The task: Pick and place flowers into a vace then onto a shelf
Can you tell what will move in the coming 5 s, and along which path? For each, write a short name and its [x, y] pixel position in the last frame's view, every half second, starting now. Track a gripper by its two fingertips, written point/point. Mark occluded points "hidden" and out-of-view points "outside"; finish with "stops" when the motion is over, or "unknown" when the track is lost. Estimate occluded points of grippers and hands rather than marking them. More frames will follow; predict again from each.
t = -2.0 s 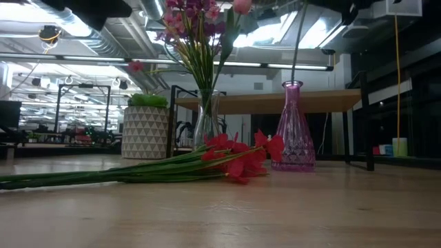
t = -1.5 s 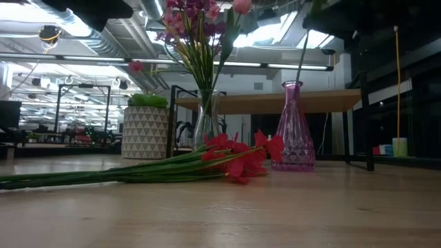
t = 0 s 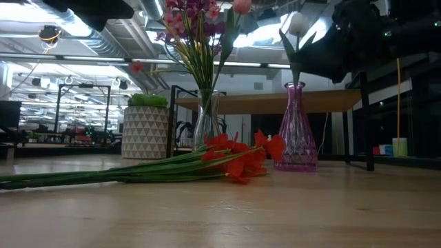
robot's left gripper: [131, 15]/[131, 15] [128, 13]/[128, 13] [126, 12]/[126, 12] [113, 12]/[112, 12] [98, 64]/[98, 64] [97, 79]/[96, 79] [133, 82]/[132, 82] [133, 128]/[132, 128] [127, 164]/[127, 168] [137, 152]/[138, 154] [144, 149]/[145, 150]
robot's right gripper: [291, 55]/[291, 63] [284, 53]/[284, 61] [296, 50]/[297, 58] [334, 40]/[337, 48] [354, 10]/[352, 16] [341, 23]/[341, 24] [339, 38]/[338, 39] stops

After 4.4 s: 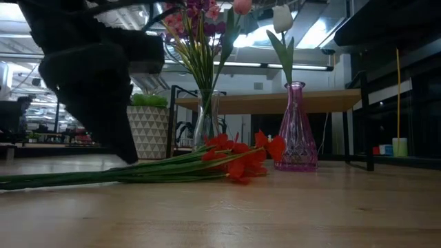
orange-red tulip: hidden hidden hidden [181, 163] [174, 152] [164, 74] [127, 15] [116, 36] [131, 32] [148, 32] [165, 33]
red flower bunch: [169, 167] [169, 167] [169, 167] [205, 172] [230, 176] stops
robot's left gripper: [133, 157]/[134, 160] [144, 149]/[146, 149] [135, 168]/[136, 172] [126, 176]/[126, 176] [116, 158]/[116, 158] [106, 89]/[106, 89] [110, 30]/[110, 30] outside outside outside outside
robot's right gripper: [338, 36]/[337, 38] [338, 36]/[337, 38] [338, 35]/[337, 37] [338, 35]/[337, 37] [338, 35]/[337, 37] [338, 35]/[337, 37] [333, 22]/[332, 24] outside outside outside outside

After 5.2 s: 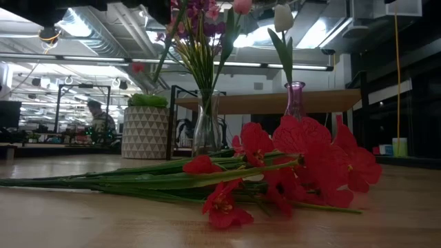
orange-red tulip: [172, 33] [171, 32] [198, 26] [248, 26] [294, 31] [306, 32] [303, 35] [304, 41] [300, 47] [300, 56] [300, 59]
robot's right gripper: outside outside outside outside outside outside outside [301, 2]/[301, 2] [295, 38]/[295, 38] [295, 51]/[295, 51] [289, 56]/[289, 57]

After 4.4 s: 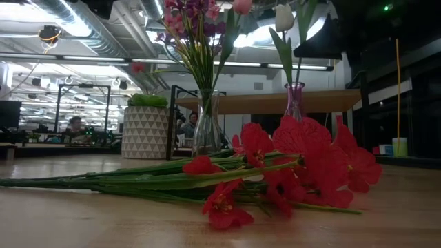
orange-red tulip: [300, 55] [300, 58] [300, 61] [299, 63] [299, 64] stops
robot's left gripper: outside outside outside outside outside [128, 5]/[128, 4] [124, 7]/[122, 5] [116, 14]/[106, 8] [79, 38]/[62, 31] [63, 109]/[25, 110] [82, 152]/[47, 159]
robot's right gripper: [295, 48]/[295, 48] [289, 57]/[289, 57] [288, 56]/[291, 60] [287, 53]/[293, 61] [296, 56]/[301, 62] [321, 37]/[325, 47] [339, 22]/[339, 23] [335, 4]/[334, 4] outside outside outside

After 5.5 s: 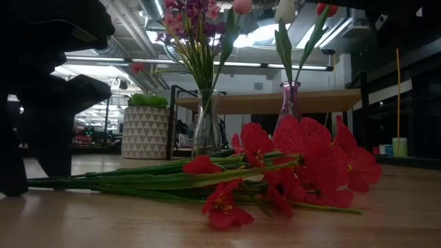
red flower bunch: [231, 176] [209, 136] [187, 96] [161, 31] [108, 29] [99, 34] [125, 32] [151, 29] [173, 29] [185, 28] [194, 27]
robot's left gripper: [70, 189]/[33, 202] [27, 206]/[24, 207] [31, 127]/[31, 127] [53, 33]/[53, 32] outside outside outside outside outside outside outside
robot's right gripper: outside outside outside outside [314, 16]/[313, 18] [252, 17]/[252, 19] outside outside outside outside outside

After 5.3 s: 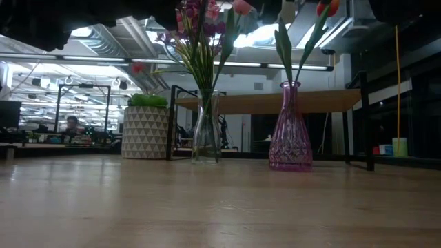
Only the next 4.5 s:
red flower bunch: [200, 26] [201, 24] [203, 21] [221, 20] [238, 19] [294, 25] [309, 28] [310, 32] [303, 33] [298, 35]
robot's left gripper: outside outside outside outside outside outside outside outside [144, 1]/[144, 1] [144, 3]/[143, 3]

